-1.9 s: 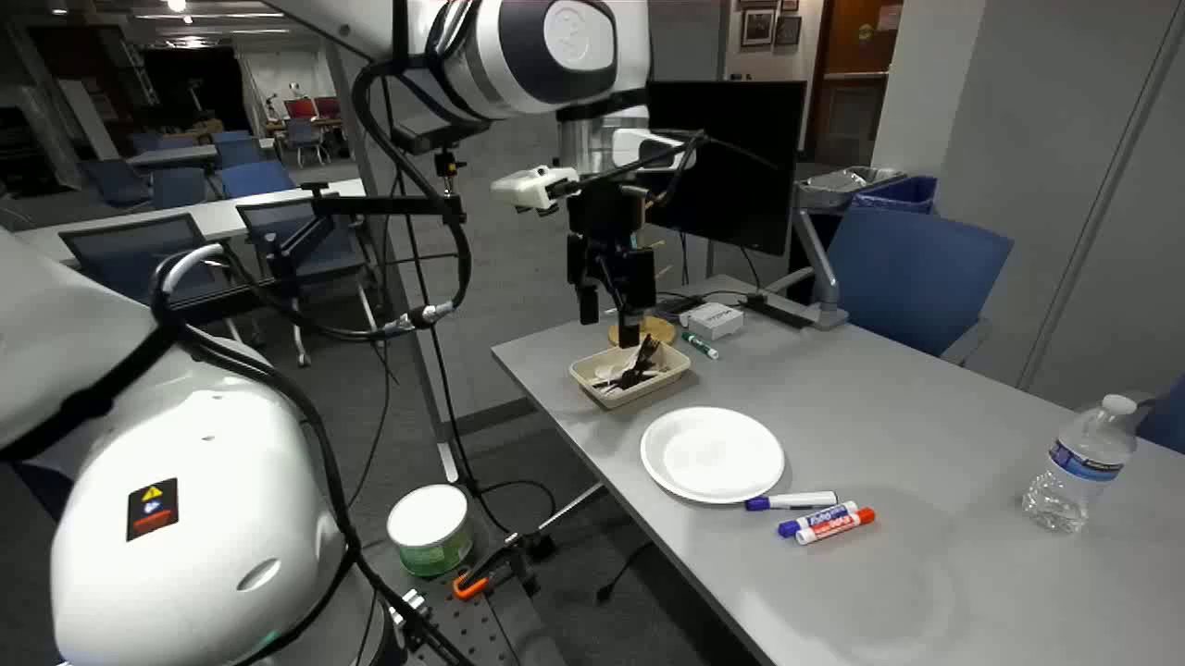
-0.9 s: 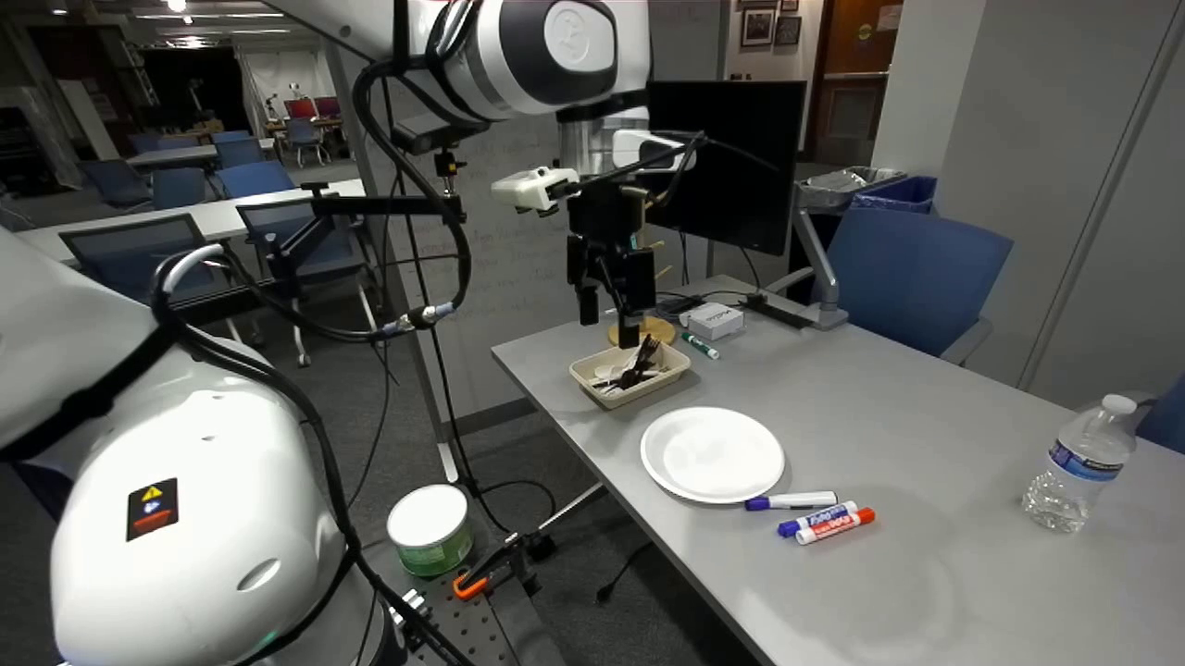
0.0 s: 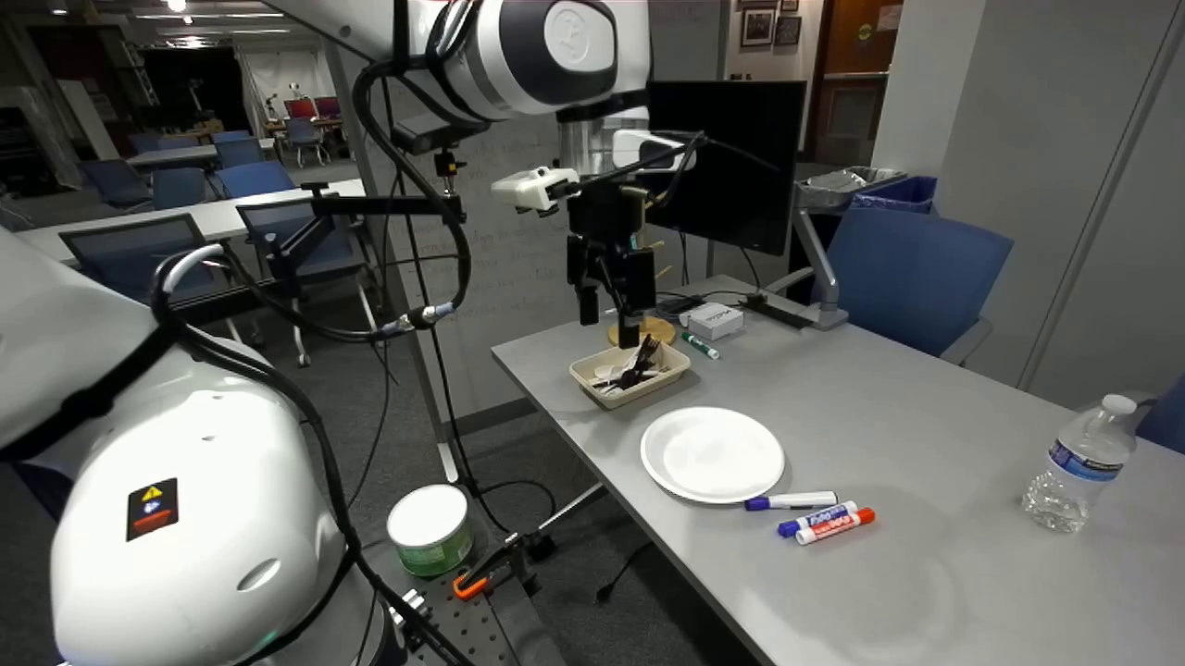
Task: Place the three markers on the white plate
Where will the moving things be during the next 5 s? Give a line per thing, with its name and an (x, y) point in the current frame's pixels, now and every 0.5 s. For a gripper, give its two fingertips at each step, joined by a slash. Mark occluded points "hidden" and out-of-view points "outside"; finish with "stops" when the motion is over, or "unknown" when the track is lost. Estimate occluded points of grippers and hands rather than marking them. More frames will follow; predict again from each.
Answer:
gripper: (630, 344)/(594, 324) (630, 344)/(594, 324) (644, 366)/(607, 344) (662, 386)/(625, 361) (680, 386)/(640, 362) (751, 402)/(703, 372) (778, 420)/(730, 384) (786, 432)/(739, 397) (812, 451)/(767, 415) (836, 480)/(792, 442) (837, 499)/(794, 461)

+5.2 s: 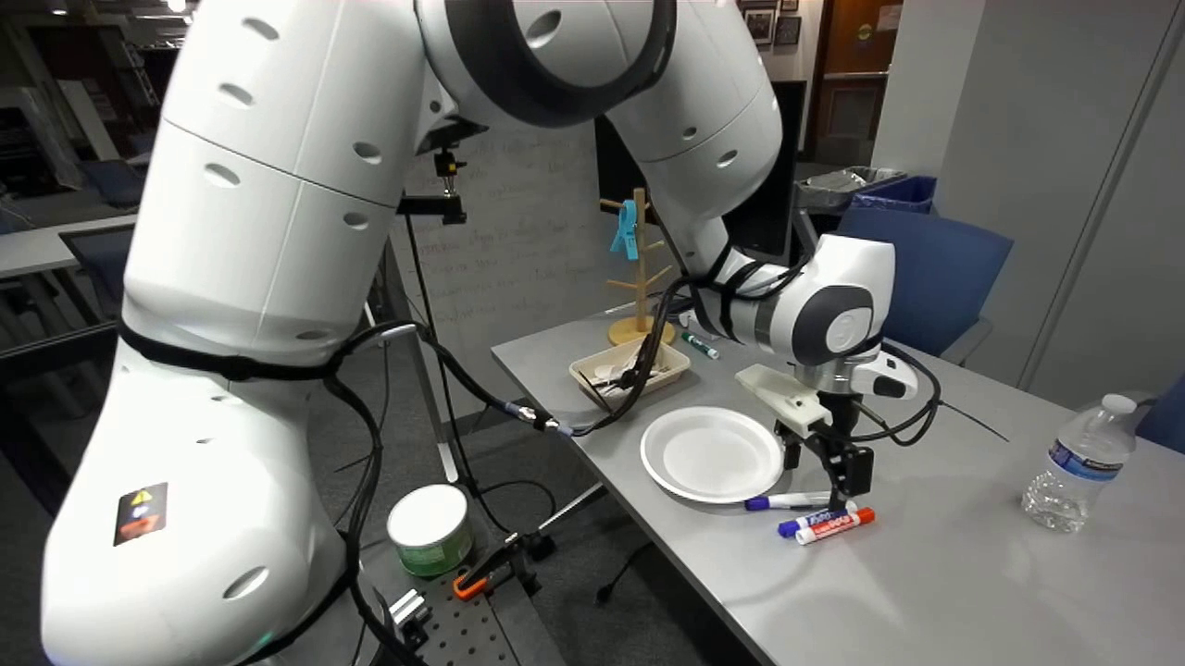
thin white marker with dark blue cap: (791, 501) (791, 501) (791, 501) (791, 500) (791, 493) (792, 483) (786, 455) (754, 411) (711, 399) (689, 412) (682, 425)
blue Expo marker: (818, 518) (818, 518) (818, 518) (816, 515) (806, 500) (810, 489) (805, 460) (772, 415) (727, 403) (705, 417) (704, 438)
red Expo marker: (835, 525) (835, 525) (835, 525) (833, 523) (822, 511) (817, 503) (811, 473) (781, 428) (735, 416) (714, 428) (711, 443)
gripper: (834, 508)/(792, 470) (842, 519)/(799, 481) (844, 531)/(801, 492) (835, 539)/(795, 501) (815, 523)/(799, 507) (813, 521)/(802, 511) (815, 488)/(804, 478) (779, 435)/(767, 428) (732, 424)/(721, 417) (704, 443)/(695, 436) (704, 451)/(695, 443)

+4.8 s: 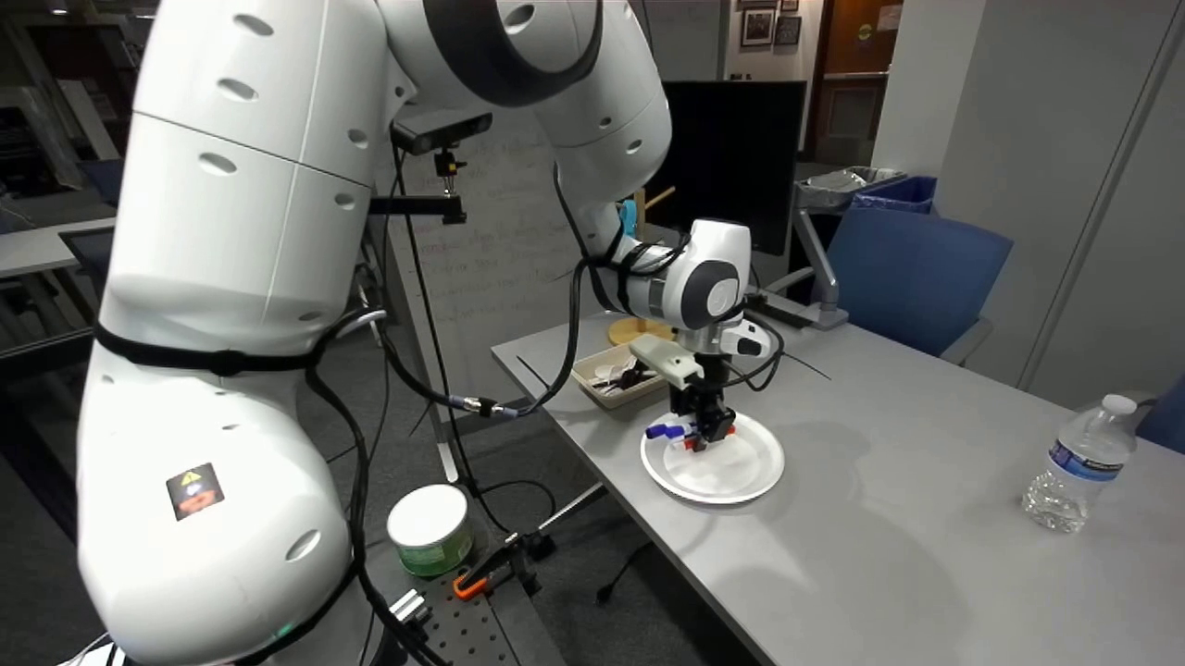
thin white marker with dark blue cap: (679, 420) (685, 433) (694, 444) (702, 450) stops
blue Expo marker: (696, 426) (716, 457) (723, 473) stops
red Expo marker: (705, 437) (718, 452) stops
gripper: (699, 451)/(691, 443) (714, 451)/(699, 438) (726, 453)/(695, 426) (729, 451)/(697, 423) (737, 424)/(701, 397) (733, 390)/(692, 365) (730, 375)/(685, 349) stops

